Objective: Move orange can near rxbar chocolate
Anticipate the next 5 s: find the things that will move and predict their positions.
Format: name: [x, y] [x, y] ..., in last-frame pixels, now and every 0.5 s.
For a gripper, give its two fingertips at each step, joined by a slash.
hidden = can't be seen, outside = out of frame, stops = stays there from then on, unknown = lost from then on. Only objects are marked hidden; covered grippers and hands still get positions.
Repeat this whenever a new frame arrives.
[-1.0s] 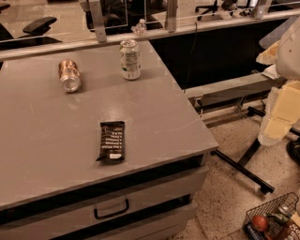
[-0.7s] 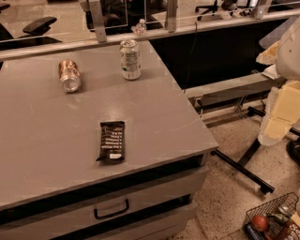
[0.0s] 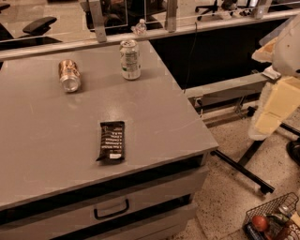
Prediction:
white robot gripper with yellow fingers: [257, 137]/[254, 131] [217, 119]/[215, 114] [177, 102]/[177, 96] [165, 90]/[166, 85] [142, 93]/[143, 88] [113, 90]/[115, 86] [96, 84]/[97, 79] [83, 75]/[85, 71] [61, 69]/[65, 65] [54, 71]/[57, 67] [49, 69]/[52, 65]

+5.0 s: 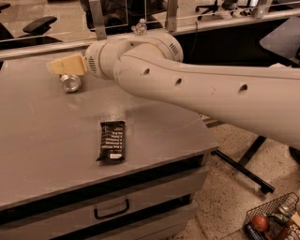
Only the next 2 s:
white robot gripper with yellow fingers: [49, 69]/[52, 65] [42, 64]/[45, 60] [28, 68]/[31, 63] [23, 70]/[26, 66] [22, 70]/[25, 66]

